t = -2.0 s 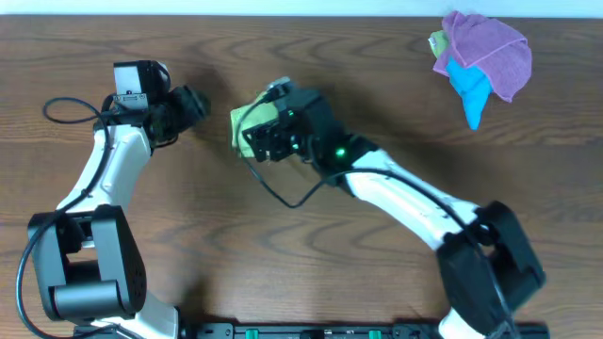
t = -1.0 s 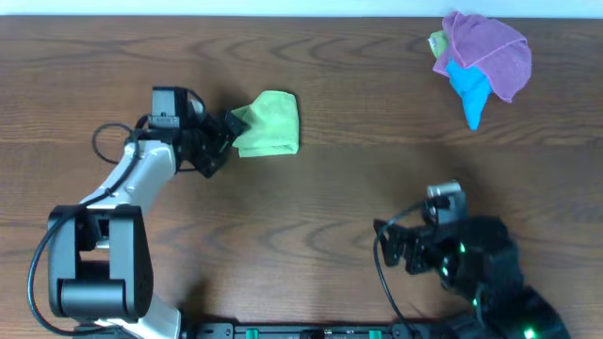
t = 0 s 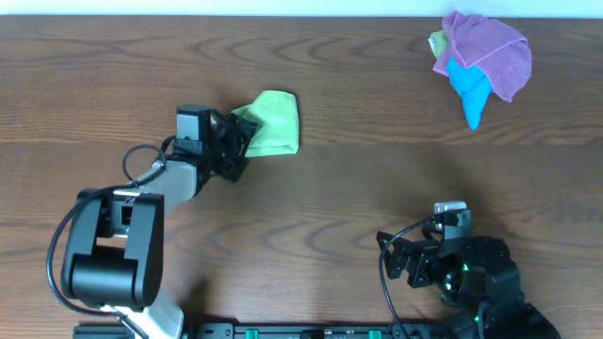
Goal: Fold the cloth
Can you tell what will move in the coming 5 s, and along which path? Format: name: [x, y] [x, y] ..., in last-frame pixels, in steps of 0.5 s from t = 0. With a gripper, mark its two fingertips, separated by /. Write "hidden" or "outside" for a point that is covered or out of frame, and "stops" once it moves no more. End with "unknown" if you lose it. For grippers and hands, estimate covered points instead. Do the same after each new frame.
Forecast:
light green cloth: [268, 125] [270, 124] [254, 105] [210, 40] [207, 78] [197, 82] stops
robot's left gripper: [248, 158]/[261, 126] [260, 139]/[261, 138] [240, 102]/[241, 101] [205, 43]/[206, 42] [195, 86]/[195, 85] [173, 101]/[192, 79] [166, 113]/[187, 87] [148, 105]/[181, 83] [143, 142]/[186, 125] [169, 150]/[212, 144] [164, 159]/[209, 160]

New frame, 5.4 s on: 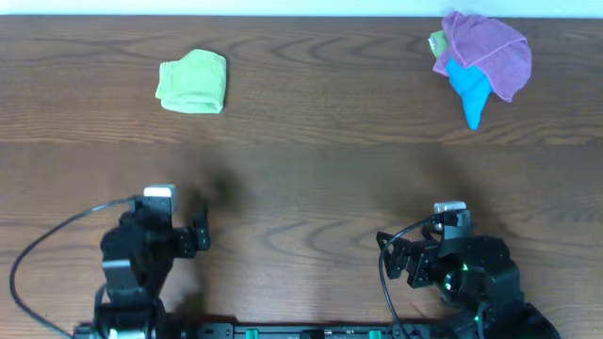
robot's left gripper: [158, 199]/[205, 203] [148, 219]/[196, 219] [147, 233]/[194, 232] [148, 240]/[195, 239] stops
robot's right gripper: [379, 235]/[420, 230] [379, 235]/[420, 230] [379, 235]/[420, 230] [379, 235]/[420, 230] [379, 235]/[420, 230] [399, 231]/[445, 225] [410, 240]/[457, 234] stops

